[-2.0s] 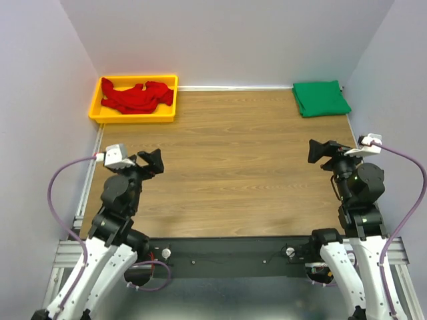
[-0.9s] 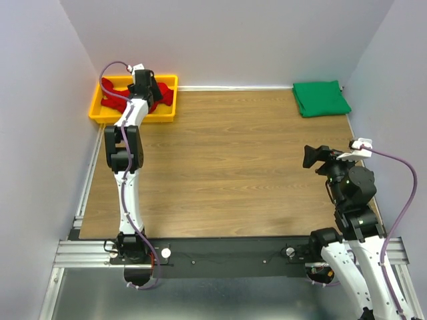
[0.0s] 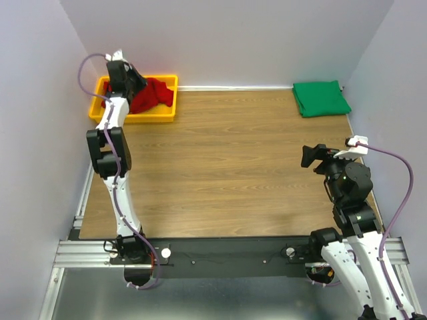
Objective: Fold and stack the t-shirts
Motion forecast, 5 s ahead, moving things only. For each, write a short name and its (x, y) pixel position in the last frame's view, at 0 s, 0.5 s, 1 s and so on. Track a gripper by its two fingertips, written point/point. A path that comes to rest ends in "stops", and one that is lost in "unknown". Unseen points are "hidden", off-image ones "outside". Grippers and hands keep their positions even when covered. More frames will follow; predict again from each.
red t-shirt: (139, 96) (195, 69) (251, 167) (250, 169) (250, 169) (250, 169) (250, 169) (250, 169) (250, 168) (243, 130) (238, 125)
robot's left gripper: (146, 79)/(146, 79) (194, 7)/(194, 7) (199, 78)/(208, 80) (212, 152)/(222, 154) (242, 194)/(256, 202) (247, 218)/(258, 228) (246, 221)/(256, 230) (250, 222)/(258, 229) (239, 221)/(239, 221) (177, 104)/(177, 104) (136, 32)/(136, 32)
robot's right gripper: (305, 146)/(329, 149) (307, 146)/(330, 149) (296, 148)/(317, 150) (268, 166)/(285, 169) (286, 153)/(301, 163) (292, 143)/(303, 156) (287, 138)/(295, 150) (287, 136)/(293, 147) (289, 143)/(290, 143) (309, 89)/(309, 89) (348, 27)/(348, 27)

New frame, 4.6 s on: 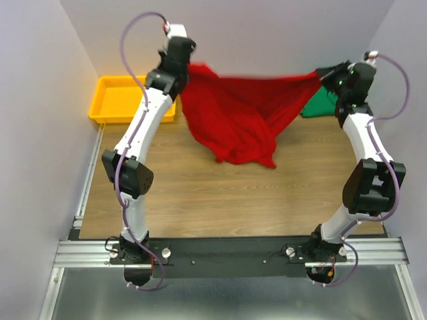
red t-shirt: (239, 112) (237, 128) (236, 144) (235, 157) (234, 167) (234, 167) (234, 167) (237, 158) (240, 150) stops
robot's left gripper: (169, 70)/(169, 70) (130, 45)/(130, 45) (159, 159)/(159, 159) (159, 176)/(170, 173) (161, 164)/(171, 161) (168, 164)/(176, 163) (175, 171)/(176, 171) (176, 147)/(177, 147) (143, 135)/(159, 131) (130, 154)/(146, 149) (127, 154)/(144, 149)
robot's right gripper: (318, 70)/(318, 70) (347, 35)/(347, 35) (309, 149)/(309, 149) (301, 167)/(311, 180) (307, 153)/(321, 163) (291, 153)/(301, 160) (282, 156)/(290, 164) (285, 132)/(294, 140) (229, 144)/(236, 142) (194, 192)/(199, 187) (196, 194)/(198, 191)

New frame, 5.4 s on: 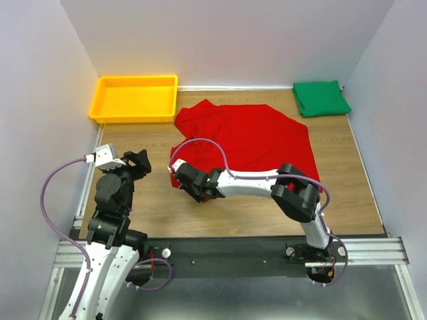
red t-shirt: (240, 150) (239, 152) (238, 154) (238, 154) (238, 154) (238, 154) (238, 154) (238, 154) (236, 160) (230, 175) (225, 182)
robot's left gripper: (128, 155)/(144, 149) (129, 155)/(145, 149) (130, 155)/(146, 149) (166, 162)/(180, 161) (176, 182)/(189, 180) (175, 190)/(187, 186) (161, 167)/(174, 162) (126, 154)/(139, 147) (120, 154)/(134, 146) (117, 154)/(130, 146) (134, 151)/(147, 145)
robot's right gripper: (197, 194)/(197, 194) (209, 202)/(209, 202) (202, 211)/(206, 205) (250, 172)/(262, 170) (294, 176)/(306, 182) (299, 179)/(309, 187) (263, 168)/(272, 171) (192, 169)/(197, 167) (179, 176)/(183, 173) (175, 223)/(179, 218) (205, 162)/(214, 157)

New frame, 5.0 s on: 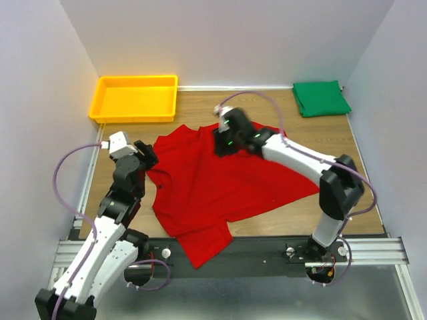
robot's left gripper: (137, 151)/(151, 145) (158, 157)/(170, 153) (161, 163)/(172, 160) (159, 165)/(172, 161) (150, 141)/(168, 139) (141, 143)/(160, 140) stops
robot's right gripper: (212, 155)/(221, 151) (270, 142)/(279, 144) (291, 162)/(299, 167) (302, 168)/(309, 175) (276, 130)/(284, 133) (267, 134)/(274, 135) (265, 138)/(265, 138) (256, 145)/(256, 145) (245, 171)/(252, 169) (274, 143)/(289, 145) (267, 161)/(271, 161)

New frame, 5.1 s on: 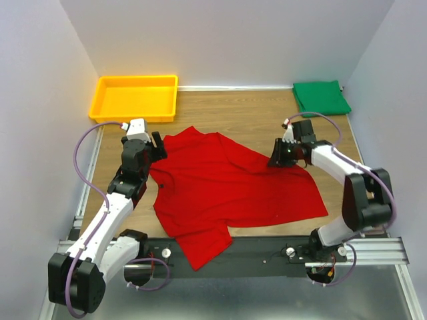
red t-shirt: (229, 189) (229, 189) (229, 189) (229, 189) (230, 186) (234, 181) (236, 180) (236, 180) (237, 180) (241, 179) (242, 179)
robot's left gripper: (144, 144)/(162, 141) (146, 144)/(163, 142) (146, 144)/(163, 142) (146, 144)/(164, 142) (147, 145)/(164, 143) (148, 148)/(165, 146) (155, 143)/(170, 141) (180, 128)/(184, 128) (187, 130)/(190, 131) (188, 126)/(191, 126) (190, 117)/(194, 117)
robot's right gripper: (268, 165)/(272, 165) (268, 177)/(275, 178) (268, 164)/(275, 166) (267, 162)/(269, 163) (273, 137)/(273, 137) (280, 113)/(280, 113) (288, 113)/(296, 113) (272, 130)/(280, 132) (273, 137)/(280, 140) (288, 140)/(294, 145) (289, 141)/(296, 145)

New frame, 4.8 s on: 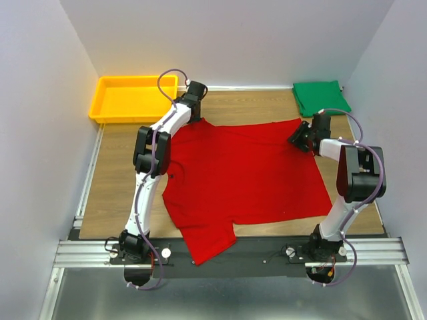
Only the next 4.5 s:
red t-shirt: (242, 179) (242, 179) (242, 179) (242, 179) (242, 179) (242, 188) (242, 192) stops
robot's left gripper: (188, 120)/(192, 120) (187, 119)/(194, 119) (189, 117)/(193, 116) (179, 134)/(188, 132) (179, 159)/(188, 158) (178, 171)/(186, 170) (177, 180)/(185, 178) (179, 163)/(182, 162) stops
robot's right gripper: (288, 141)/(295, 145) (289, 141)/(296, 146) (289, 141)/(296, 146) (291, 143)/(300, 147) (298, 155)/(307, 160) (299, 172)/(307, 178) (276, 162)/(285, 166) (217, 130)/(224, 128) (198, 135)/(204, 133) (193, 137)/(195, 136)

